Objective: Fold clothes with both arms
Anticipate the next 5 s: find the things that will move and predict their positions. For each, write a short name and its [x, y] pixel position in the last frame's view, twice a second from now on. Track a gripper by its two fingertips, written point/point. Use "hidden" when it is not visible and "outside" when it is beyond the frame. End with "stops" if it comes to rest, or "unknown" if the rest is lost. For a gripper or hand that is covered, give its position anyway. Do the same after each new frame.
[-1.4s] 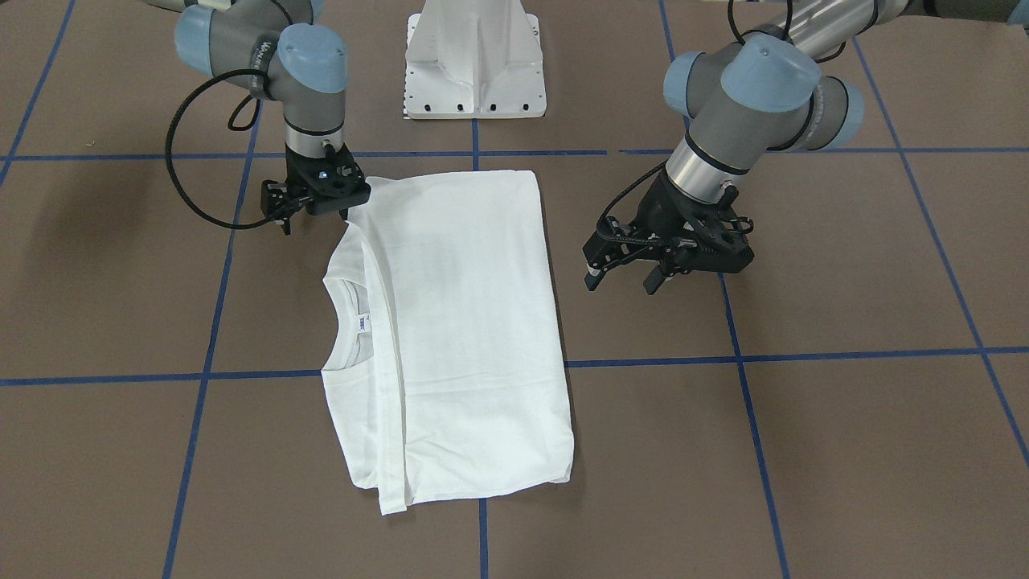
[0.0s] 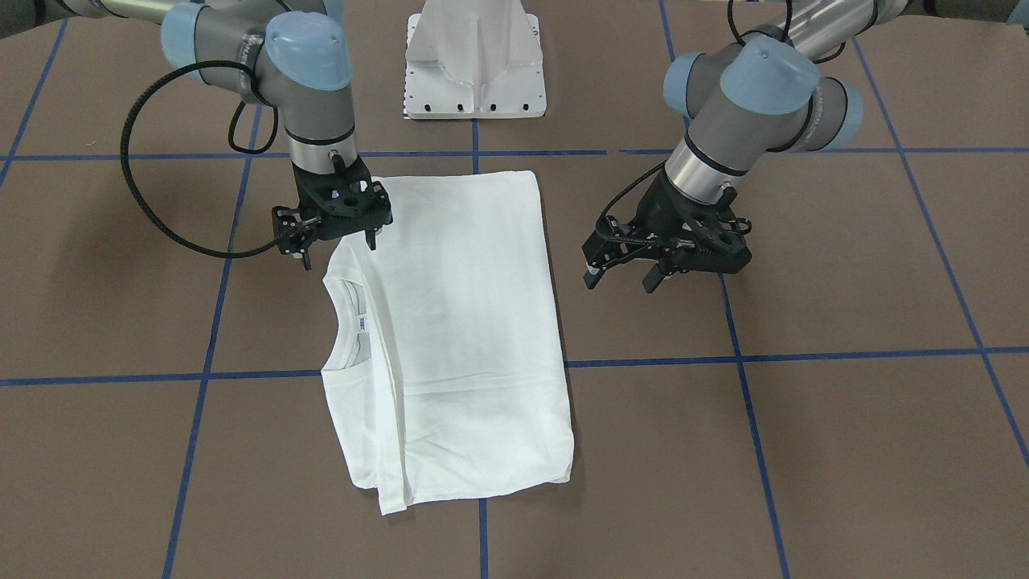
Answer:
robot's left gripper: [643, 291]/[589, 286] [643, 293]/[589, 288] [641, 292]/[586, 287] [638, 289]/[583, 284] [624, 254]/[571, 247] [562, 181]/[516, 179] [539, 162]/[496, 167] [534, 175]/[492, 183] [540, 180]/[498, 188] stops
robot's right gripper: [387, 268]/[329, 287] [396, 302]/[342, 322] [358, 319]/[301, 338] [314, 330]/[254, 351] [320, 282]/[259, 307] [308, 229]/[246, 250] [320, 202]/[261, 219] [328, 197]/[270, 212] stops

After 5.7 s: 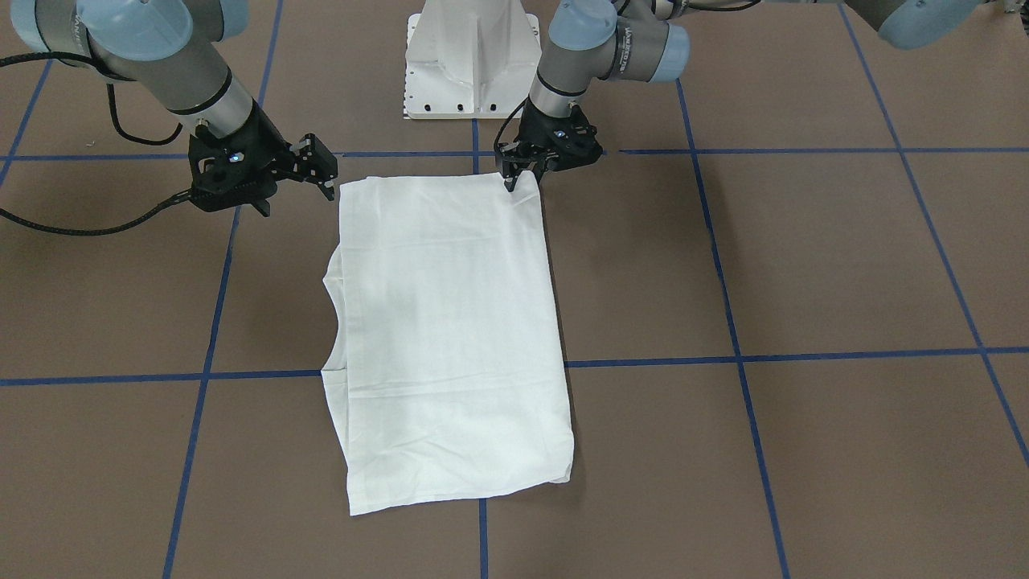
robot's right gripper: [329, 197]/[270, 212] [329, 197]/[270, 212] [345, 193]/[287, 202] [398, 182]/[348, 175] [398, 180]/[353, 165] [396, 185]/[350, 168] [397, 192]/[352, 175] [403, 197]/[358, 179] [403, 195]/[361, 178] [398, 193]/[373, 184] [401, 188]/[398, 187]

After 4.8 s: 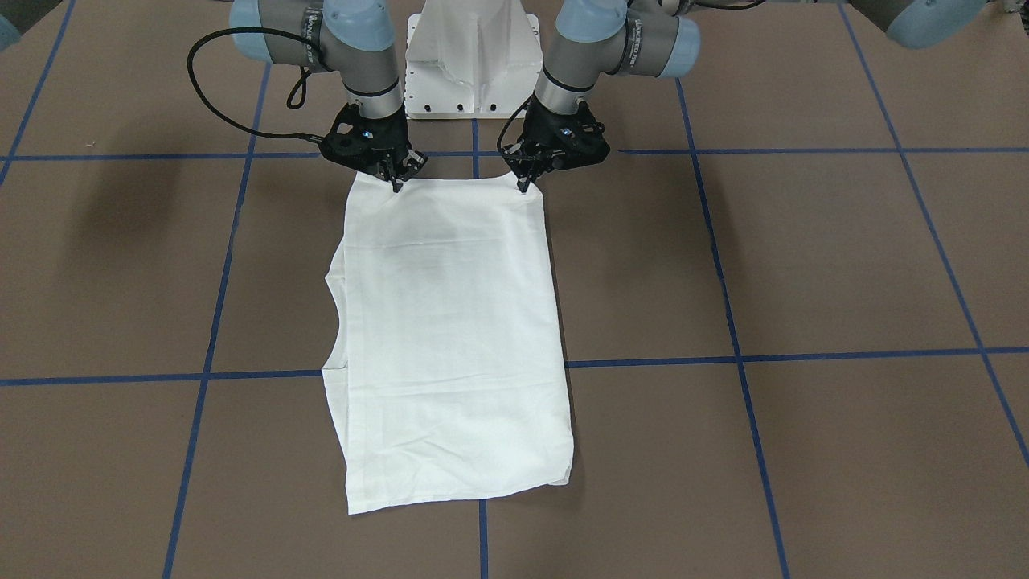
white T-shirt: [450, 341] [450, 340] [455, 308] [462, 259] [469, 210] [473, 205] [477, 223] [478, 239] [476, 250] [475, 261] [474, 264]
robot's left gripper: [523, 191]/[521, 191] [522, 189]/[521, 189] [523, 170]/[522, 170] [532, 110]/[530, 110] [547, 50]/[546, 51] [552, 71]/[550, 72] [567, 133]/[565, 133] [559, 172]/[557, 172] [550, 237]/[548, 238] [552, 267]/[551, 268] [555, 277]/[553, 277]
robot's right gripper: [397, 190]/[391, 187] [403, 186]/[400, 185] [406, 161]/[403, 160] [420, 100]/[417, 100] [425, 62]/[422, 62] [434, 82]/[431, 82] [431, 127]/[428, 127] [420, 167]/[417, 167] [413, 204]/[409, 203] [422, 239]/[418, 238] [418, 260]/[414, 258]

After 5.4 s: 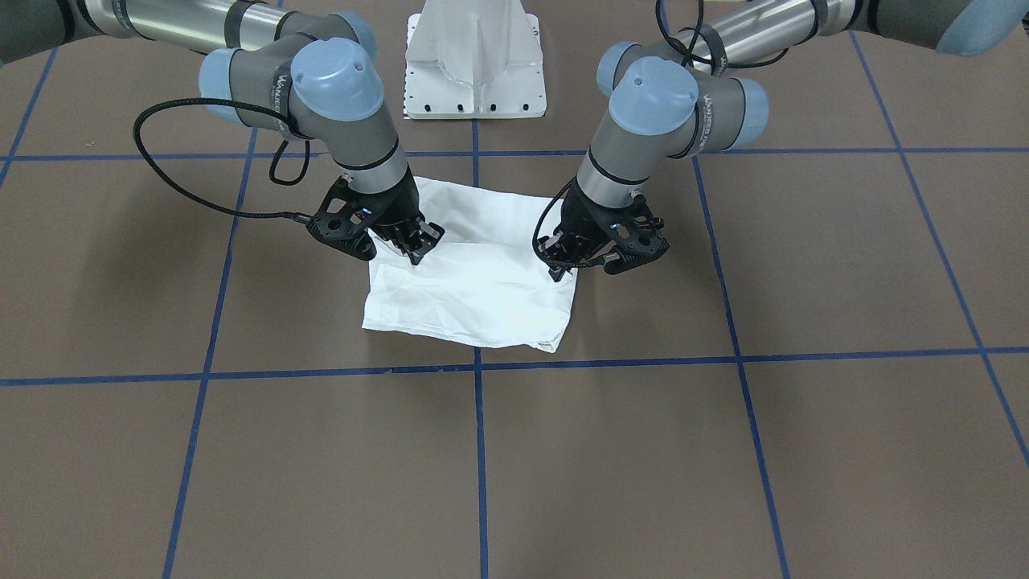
robot's left gripper: [556, 278]/[554, 278] [561, 277]/[549, 281] [606, 289]/[562, 307] [682, 308]/[629, 321] [879, 330]/[816, 333] outside/[990, 285] outside outside outside outside outside
robot's right gripper: [416, 260]/[413, 259] [416, 261]/[411, 259] [428, 266]/[388, 248] [396, 277]/[339, 264] [197, 324]/[121, 325] outside outside outside outside outside outside

